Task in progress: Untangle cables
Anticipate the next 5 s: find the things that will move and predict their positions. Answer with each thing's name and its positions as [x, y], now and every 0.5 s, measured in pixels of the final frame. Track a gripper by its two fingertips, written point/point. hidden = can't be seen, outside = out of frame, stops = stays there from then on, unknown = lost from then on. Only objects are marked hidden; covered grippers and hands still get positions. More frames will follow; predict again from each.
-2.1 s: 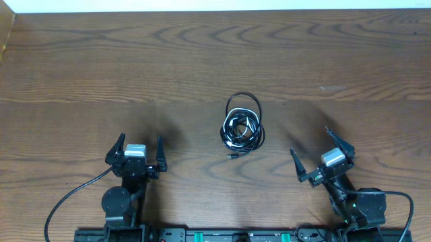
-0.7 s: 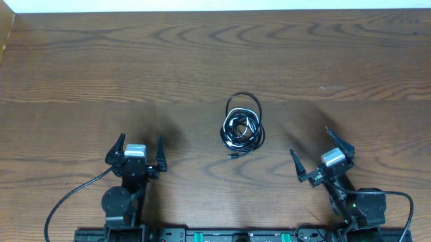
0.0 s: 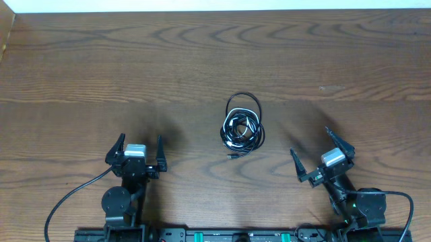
robot's left gripper: [125, 135]/[159, 138] [125, 135]/[159, 138] [125, 135]/[160, 138] [130, 136]/[162, 139] [134, 131]/[165, 134] [134, 132]/[164, 135] [131, 128]/[162, 130] [131, 124]/[163, 126] [135, 115]/[166, 117] stops

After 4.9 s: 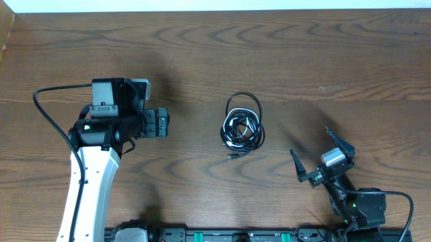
robot's left gripper: [137, 116]/[168, 118] [137, 116]/[168, 118] [137, 115]/[168, 117] [143, 111]/[173, 113] [157, 109]/[186, 115] [174, 110]/[201, 121] [205, 114]/[229, 130] [219, 118]/[241, 135] [223, 117]/[245, 136] [223, 115]/[245, 132] [224, 116]/[242, 130]

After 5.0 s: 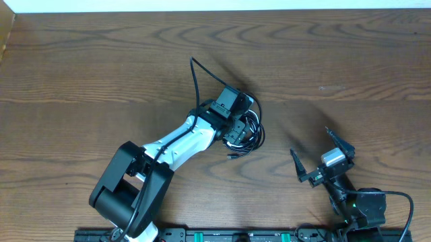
black cable: [243, 127] [243, 127] [243, 128] [248, 119] [253, 103] [257, 90] [259, 82] [258, 84] [257, 85] [259, 89] [263, 95]
white cable: [240, 128] [240, 128] [240, 130] [244, 119] [248, 105] [249, 91] [250, 84] [250, 86] [249, 89] [252, 94] [256, 99]
robot's left gripper: [224, 116]/[242, 130] [227, 119]/[239, 128] [229, 124]/[236, 129] [234, 116]/[236, 117] [236, 98]/[238, 99] [240, 87]/[242, 88] [235, 76]/[237, 77] [233, 81]/[235, 81] [233, 80]/[236, 81] [240, 84]/[242, 85] [246, 88]/[248, 89]
robot's right gripper: [292, 149]/[325, 131] [292, 149]/[325, 131] [292, 149]/[325, 131] [292, 149]/[325, 131] [292, 149]/[325, 131] [292, 149]/[325, 131] [299, 142]/[335, 125] [306, 135]/[345, 117] [282, 134]/[308, 105] [295, 110]/[321, 100] [298, 106]/[326, 100]

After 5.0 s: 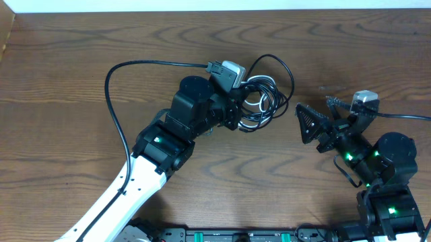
black cable: [263, 95] [258, 87] [257, 81] [261, 83] [262, 83] [264, 82] [266, 86] [253, 88] [231, 87] [226, 86] [234, 84]
white cable: [256, 99] [252, 92] [253, 86] [257, 87] [257, 87] [259, 87] [260, 90] [250, 96] [227, 100] [221, 98] [229, 96]
robot's left gripper: [246, 88]/[248, 89] [238, 82]/[240, 82] [237, 79]/[239, 78] [244, 80]/[246, 80] [244, 80]/[246, 80] [246, 79]/[248, 79] [249, 82]/[251, 82] [234, 85]/[236, 84] [208, 84]/[210, 83] [209, 83]/[211, 83] [215, 82]/[217, 82]
robot's right gripper: [298, 106]/[326, 100] [297, 107]/[323, 101] [291, 108]/[313, 97] [278, 106]/[293, 93] [275, 108]/[282, 97] [275, 106]/[280, 100] [271, 101]/[271, 101] [275, 102]/[275, 102] [304, 103]/[304, 103] [304, 104]/[307, 104] [297, 106]/[312, 103]

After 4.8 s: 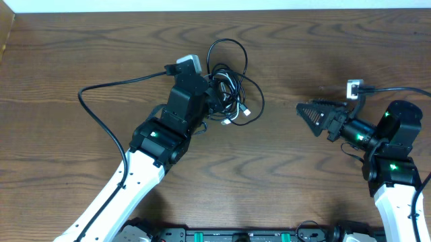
black cable: [230, 85] [240, 83] [242, 82] [245, 80] [263, 83] [265, 91] [259, 91] [257, 91] [258, 91] [263, 91] [267, 93]
white cable: [226, 97] [235, 94] [236, 93] [240, 92] [257, 95] [259, 104] [244, 101] [239, 103] [244, 105] [253, 108] [258, 111]
robot's left gripper: [214, 82]/[215, 82] [221, 81]/[223, 80] [222, 80]/[224, 79] [227, 79]/[228, 78] [247, 83]/[249, 82] [248, 83]/[249, 83] [243, 81]/[244, 81] [242, 82]/[243, 82] [247, 83]/[248, 83] [253, 82]/[254, 82] [268, 88]/[269, 88]
robot's right gripper: [298, 106]/[312, 103] [297, 107]/[311, 103] [281, 113]/[296, 103] [271, 113]/[290, 103] [280, 102]/[298, 103] [303, 113]/[321, 125] [324, 120]/[343, 137] [295, 99]/[315, 106] [283, 106]/[298, 102] [270, 115]/[285, 104] [283, 107]/[307, 112]

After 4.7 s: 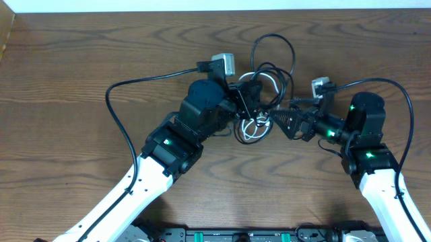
black cable: [265, 91] [268, 94] [270, 96] [269, 98] [266, 99] [262, 99] [259, 99] [260, 99] [262, 99] [256, 92] [258, 95]
white cable: [257, 109] [258, 112] [260, 116] [258, 117] [253, 117] [249, 117] [247, 119] [248, 120] [250, 121] [244, 111] [244, 112]
robot's left gripper: [261, 83]/[262, 83] [268, 88]/[269, 88] [266, 88]/[267, 88] [265, 89]/[266, 90] [258, 89]/[260, 89] [252, 84]/[253, 84] [249, 82]/[250, 82] [249, 82]/[251, 82] [253, 84]/[254, 84] [257, 86]/[258, 86] [259, 88]/[260, 88]
robot's right gripper: [272, 111]/[290, 103] [296, 112]/[321, 124] [303, 104]/[327, 119] [279, 107]/[299, 103] [270, 126]/[281, 105] [271, 125]/[279, 101] [262, 121]/[272, 100] [257, 117]/[269, 97] [259, 107]/[275, 96] [265, 104]/[285, 101] [266, 103]/[287, 101]

